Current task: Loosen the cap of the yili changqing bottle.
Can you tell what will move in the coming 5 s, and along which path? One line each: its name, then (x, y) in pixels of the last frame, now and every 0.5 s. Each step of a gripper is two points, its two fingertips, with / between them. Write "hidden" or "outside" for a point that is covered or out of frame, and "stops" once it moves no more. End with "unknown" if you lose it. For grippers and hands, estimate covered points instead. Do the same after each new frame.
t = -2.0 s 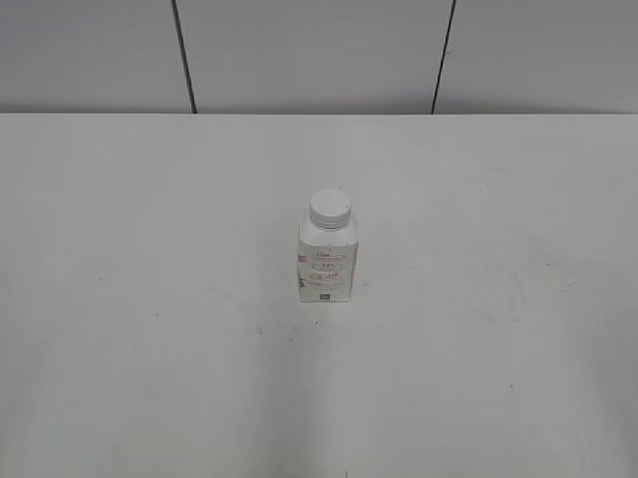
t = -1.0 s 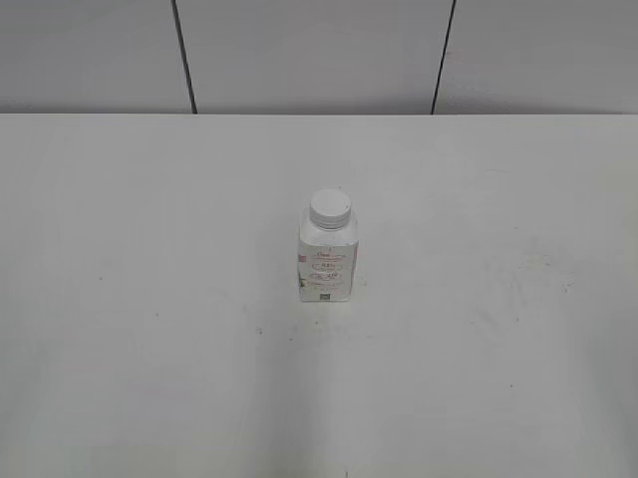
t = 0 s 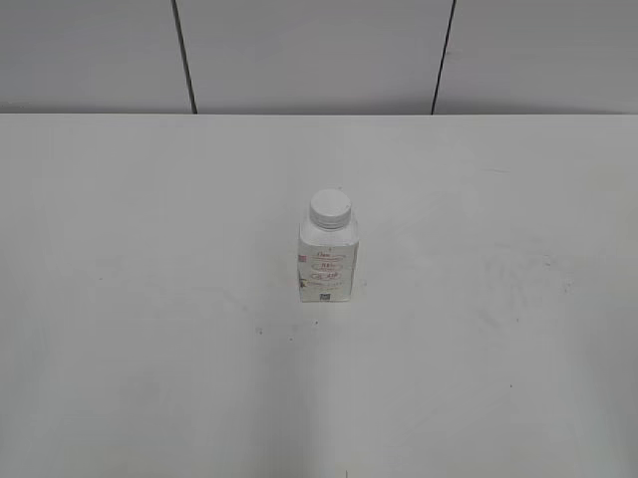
robot's left gripper: outside outside outside outside (123, 222)/(142, 237) (190, 225)/(202, 255) (228, 227)/(237, 278) (278, 229)/(284, 273) (308, 241)/(312, 281) (341, 245)/(345, 286) (347, 247)/(351, 287)

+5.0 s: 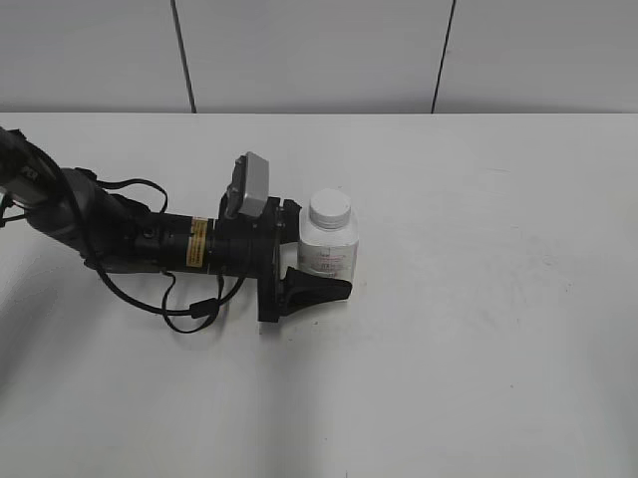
white yogurt bottle: (327, 255) (327, 255) (327, 257) (340, 264) (361, 275) (365, 280) (365, 283) (364, 287) (364, 291) (364, 289) (366, 285)
white screw cap: (330, 206) (330, 206) (329, 209) (343, 215) (366, 226) (370, 231) (370, 233) stops
robot's left gripper: (347, 247)/(351, 287) (346, 254)/(349, 288) (346, 255)/(349, 286) (350, 258)/(352, 288) (382, 276)/(383, 309) (383, 275)/(386, 307) (383, 278)/(385, 310) (383, 280)/(385, 313) (382, 286)/(383, 319) (381, 286)/(383, 318) (381, 280)/(384, 312)
robot's right gripper: outside outside outside outside outside outside outside outside outside (624, 277)/outside (461, 186)/(523, 207)

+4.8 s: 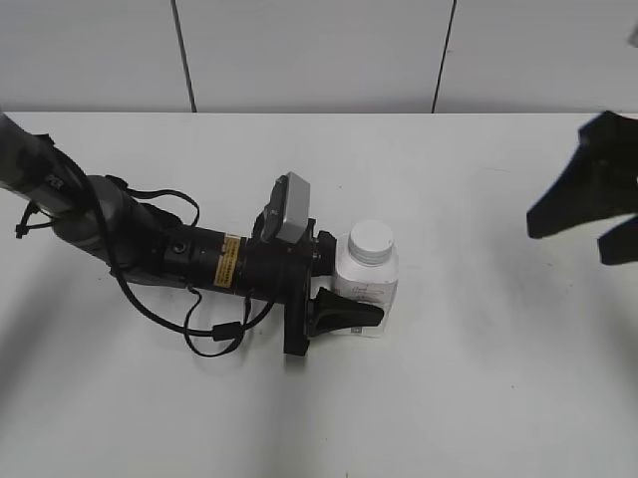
robot's right gripper: (533, 229)/(597, 251) (394, 165)/(454, 182) (367, 199)/(427, 208) (341, 188)/(399, 198) (337, 214)/(395, 222) (332, 230)/(389, 235) (341, 234)/(390, 237) (348, 234)/(389, 236) (348, 234)/(389, 236) (348, 236)/(389, 238) (343, 241)/(391, 243)

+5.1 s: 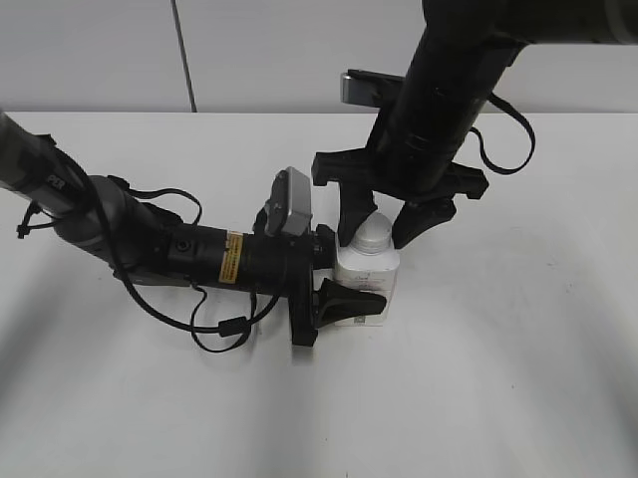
white yogurt bottle: (366, 277) (366, 276) (365, 275) (366, 275) (369, 276) (368, 276) (366, 274) (365, 271) (366, 271) (364, 263) (363, 261)
white screw cap: (371, 230) (371, 230) (370, 230) (371, 230) (374, 230) (374, 231) (369, 225) (376, 209) (417, 173) (517, 142) (542, 212)
robot's right gripper: (343, 241)/(390, 243) (347, 236)/(386, 237) (364, 254)/(375, 227) (379, 254)/(370, 222) (387, 253)/(374, 222) (379, 255)/(364, 224) (374, 244)/(359, 212) (384, 228)/(368, 196) (420, 196)/(425, 166) (495, 152)/(527, 141) (521, 219)/(555, 215)

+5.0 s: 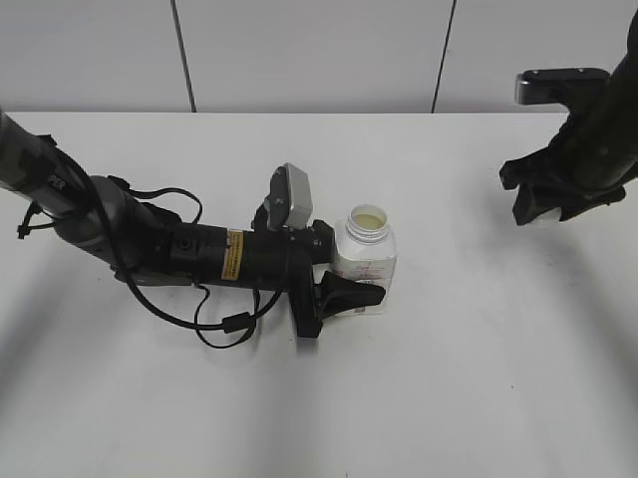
white screw cap: (542, 212) (534, 236) (529, 258) (525, 276) stops
robot's left gripper: (377, 266)/(384, 295) (377, 266)/(384, 295) (377, 266)/(384, 295) (376, 266)/(384, 295) (376, 265)/(384, 294) (374, 255)/(386, 297) (383, 224)/(394, 264) (378, 169)/(395, 207) (299, 73)/(334, 108) (127, 131)/(183, 147) (35, 155)/(102, 155)
robot's right gripper: (521, 219)/(555, 215) (514, 240)/(549, 239) (509, 281)/(542, 280) (505, 284)/(547, 284) (511, 235)/(557, 238) (548, 182)/(599, 184) (583, 224)/outside (611, 200)/outside (623, 204)/outside outside outside

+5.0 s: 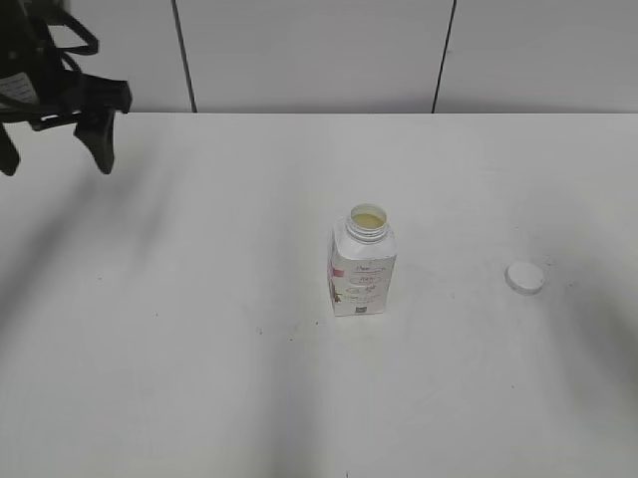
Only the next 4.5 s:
robot's left gripper: (26, 158)/(93, 158) outside/(46, 145) outside outside stops

